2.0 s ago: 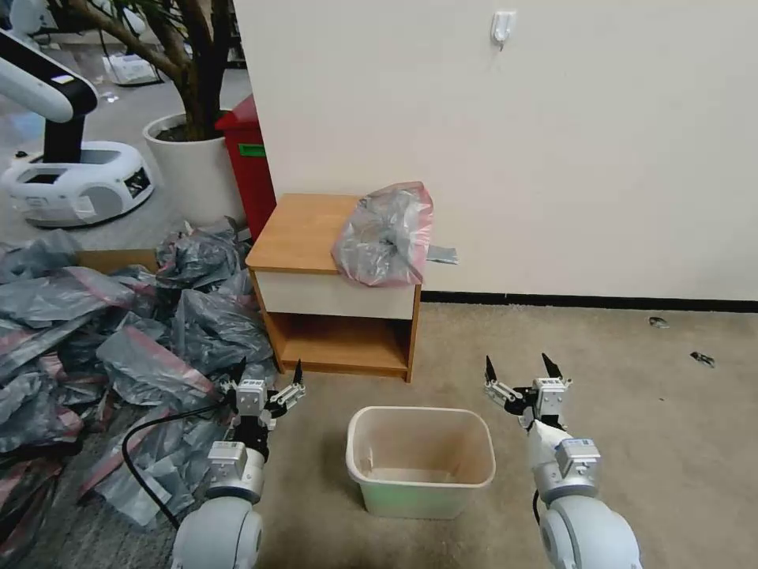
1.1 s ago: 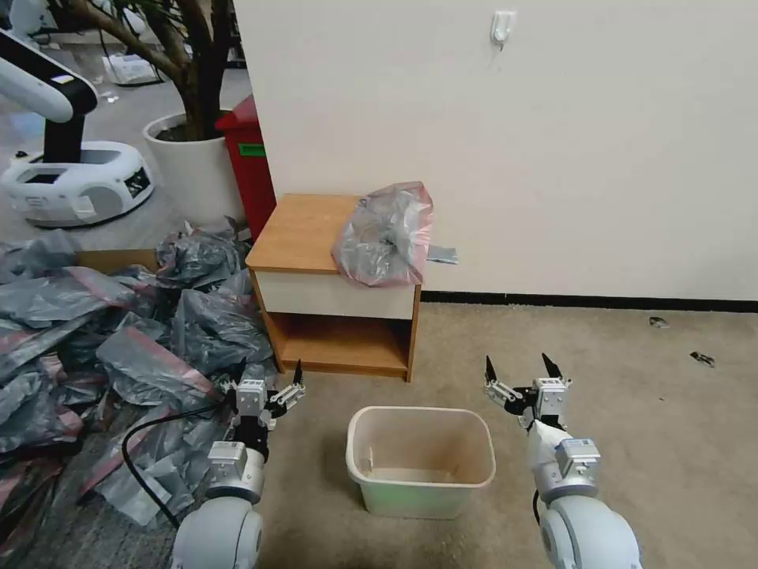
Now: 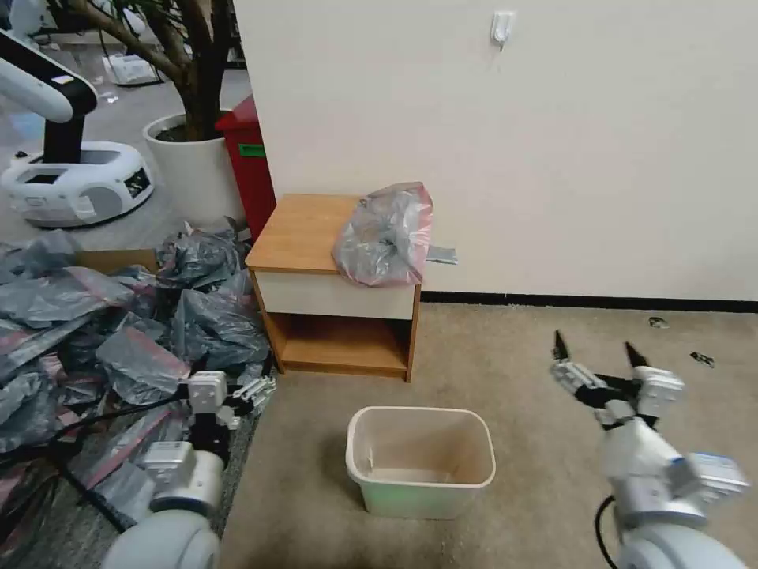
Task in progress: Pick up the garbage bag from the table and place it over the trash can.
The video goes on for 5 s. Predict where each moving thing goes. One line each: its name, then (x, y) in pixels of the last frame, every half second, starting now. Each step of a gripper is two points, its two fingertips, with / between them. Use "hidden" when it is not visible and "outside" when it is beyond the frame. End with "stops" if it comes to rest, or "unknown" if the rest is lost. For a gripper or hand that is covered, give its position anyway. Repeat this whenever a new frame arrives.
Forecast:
gray garbage bag with pink rim: (386, 237) (386, 237) (386, 237) (386, 237) (386, 237) (386, 237) (385, 239) (381, 287) (378, 365) (375, 422) (377, 433)
robot's left gripper: (209, 355)/(270, 354) (196, 365)/(262, 365) (202, 365)/(268, 370) (180, 366)/(247, 371) (160, 377)/(229, 380) (153, 383)/(223, 385) (159, 383)/(228, 385) (158, 378)/(227, 381) (178, 371)/(245, 374) (194, 366)/(260, 369) (200, 359)/(266, 363)
robot's right gripper: (628, 345)/(560, 333) (615, 356)/(550, 340) (544, 332)/(512, 305) (478, 295)/(476, 256) (451, 283)/(453, 246) (444, 260)/(446, 237) (446, 248)/(446, 246) (451, 254)/(451, 254) (432, 344)/(432, 344) (452, 400)/(452, 399) (456, 422)/(452, 417)

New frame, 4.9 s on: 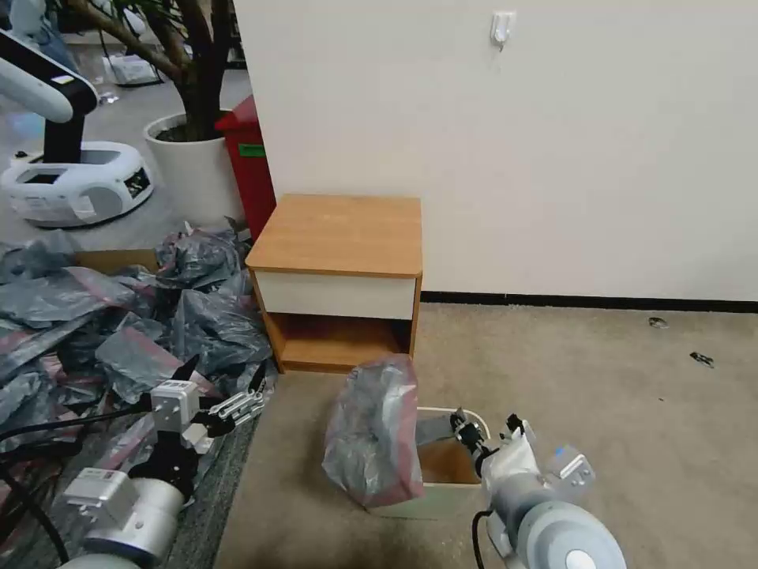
gray garbage bag with pink rim: (375, 433) (383, 435) (386, 442) (387, 443) (391, 443) (392, 446) (393, 441) (392, 428) (393, 412) (396, 399) (398, 402)
pale green trash can: (420, 461) (420, 461) (420, 461) (420, 461) (420, 461) (420, 461) (421, 456) (421, 444) (422, 428) (423, 414) (422, 416)
robot's left gripper: (199, 359)/(265, 363) (209, 353)/(274, 360) (244, 365)/(305, 380) (279, 399)/(335, 415) (329, 414)/(364, 424) (338, 425)/(364, 430) (348, 434)/(356, 435) (350, 409)/(354, 410) (352, 378)/(356, 379) stops
robot's right gripper: (454, 419)/(454, 419) (475, 447)/(457, 422) (525, 401)/(482, 375) (571, 366)/(513, 355) (581, 367)/(522, 351) (581, 369)/(522, 353) (581, 370)/(522, 354) (542, 372)/(486, 362) (472, 392)/(426, 377) (444, 387)/(415, 374) (432, 376)/(426, 374)

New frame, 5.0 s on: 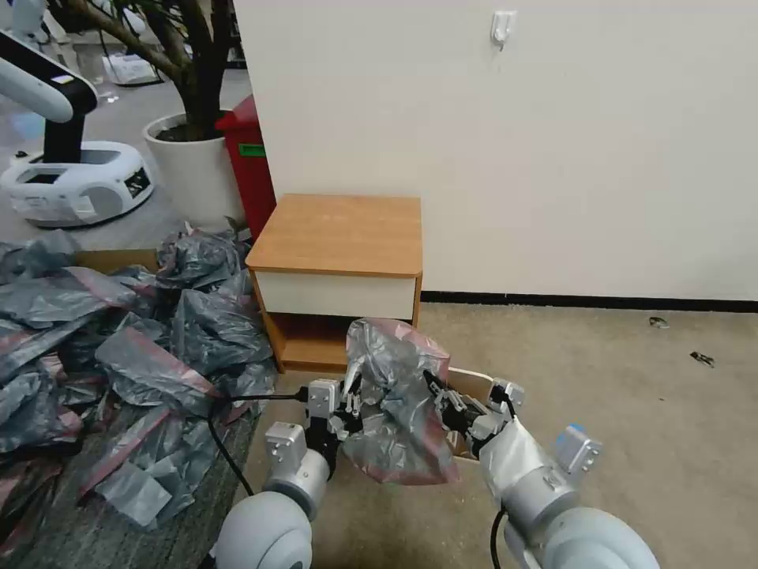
gray garbage bag with pink rim: (398, 402) (413, 399) (421, 400) (428, 401) (430, 398) (423, 388) (415, 376) (401, 356) (407, 347) (415, 346) (423, 345)
pale green trash can: (422, 416) (430, 421) (426, 417) (423, 413) (419, 407) (415, 400) (409, 391) (396, 372) (403, 364) (411, 363) (418, 363)
robot's left gripper: (355, 376)/(359, 377) (359, 391)/(363, 391) (357, 393)/(360, 393) (354, 386)/(358, 385) (352, 378)/(355, 378) (349, 374)/(352, 374) (344, 370)/(347, 369) (327, 351)/(331, 350) (335, 341)/(338, 340) (340, 342)/(344, 341) (350, 343)/(354, 342)
robot's right gripper: (432, 376)/(426, 374) (455, 349)/(455, 349) (486, 352)/(486, 352) (510, 345)/(509, 345) (520, 353)/(519, 352) (523, 362)/(504, 350) (533, 374)/(495, 347) (504, 372)/(470, 350) (483, 363)/(449, 345) (478, 359)/(444, 343) (475, 357)/(442, 341)

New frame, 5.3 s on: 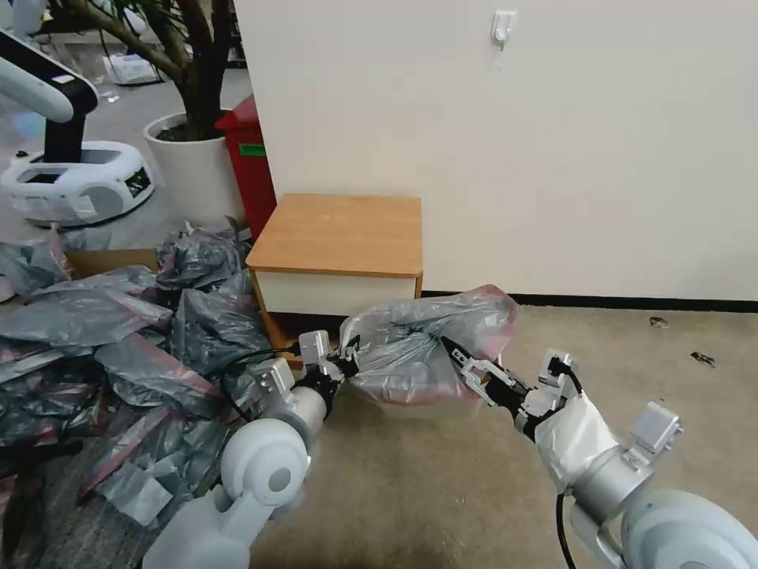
gray garbage bag with pink rim: (428, 345) (428, 343) (426, 340) (415, 333) (410, 332) (407, 340) (411, 344) (420, 346) (424, 346) (421, 350) (419, 354)
pale green trash can: (423, 363) (423, 361) (421, 357) (409, 351) (405, 350) (402, 356) (407, 360) (414, 360) stops
robot's left gripper: (354, 339)/(357, 338) (358, 337)/(362, 336) (354, 336)/(357, 335) (332, 329)/(335, 328) (333, 330)/(335, 329) (328, 336)/(331, 335) (337, 339)/(340, 338) (342, 341)/(345, 340) stops
robot's right gripper: (475, 354)/(446, 341) (468, 347)/(459, 342) (467, 346)/(467, 346) (475, 351)/(475, 351) (484, 355)/(475, 352) (516, 323)/(485, 313) (514, 320)/(476, 299) (503, 317)/(485, 305) (503, 310)/(502, 310) (515, 313)/(515, 313) (494, 328)/(494, 328)

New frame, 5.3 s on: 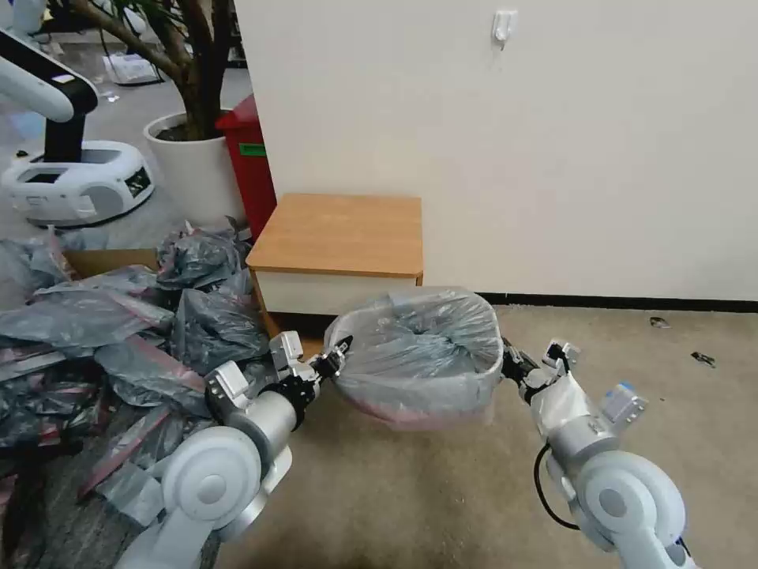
gray garbage bag with pink rim: (417, 357) (417, 351) (408, 351) (388, 362) (383, 367) (386, 367) (392, 365) (399, 362) (405, 361) (412, 361) (416, 362)
pale green trash can: (418, 364) (420, 363) (410, 363) (390, 366) (383, 369) (387, 369) (394, 366) (401, 363) (408, 362) (414, 362) (419, 362)
robot's left gripper: (349, 341)/(351, 339) (348, 335)/(350, 333) (334, 333)/(336, 332) (324, 336)/(327, 335) (319, 335)/(322, 335) (325, 331)/(329, 331) (335, 325)/(339, 326) (344, 320)/(347, 321) (349, 316)/(353, 317) (360, 314)/(364, 315) (366, 314)/(370, 315)
robot's right gripper: (489, 332)/(489, 332) (490, 336)/(490, 336) (500, 335)/(492, 331) (509, 283)/(473, 279) (385, 287)/(360, 311) (358, 344)/(358, 345) (365, 352)/(365, 352) (367, 352)/(367, 353) (377, 351)/(377, 352) (379, 353)/(379, 353) (384, 355)/(383, 356)

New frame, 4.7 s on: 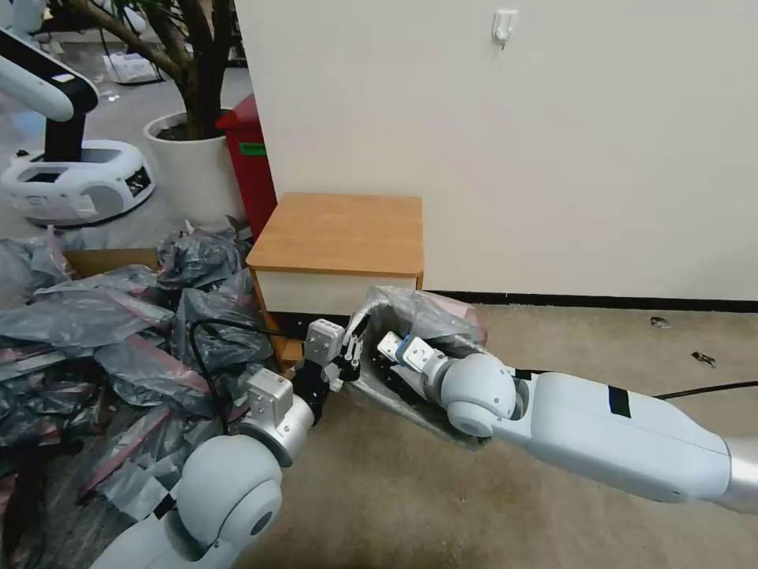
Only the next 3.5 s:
gray garbage bag with pink rim: (415, 362) (415, 362) (406, 364) (403, 376) (407, 416) (410, 449) (410, 456) (410, 462)
pale green trash can: (417, 362) (417, 363) (407, 365) (403, 379) (407, 422) (410, 459) (410, 465) (410, 471)
robot's left gripper: (363, 314)/(367, 316) (366, 316)/(370, 318) (352, 322)/(355, 324) (340, 350)/(343, 349) (336, 409)/(339, 408) (345, 436)/(348, 435) (342, 446)/(352, 445) (306, 419)/(345, 420)
robot's right gripper: (381, 354)/(381, 355) (384, 357)/(384, 357) (380, 361)/(380, 361) (411, 343)/(411, 343) (515, 326)/(503, 328) (563, 339)/(512, 339) (565, 347)/(501, 346) (565, 347)/(501, 346)

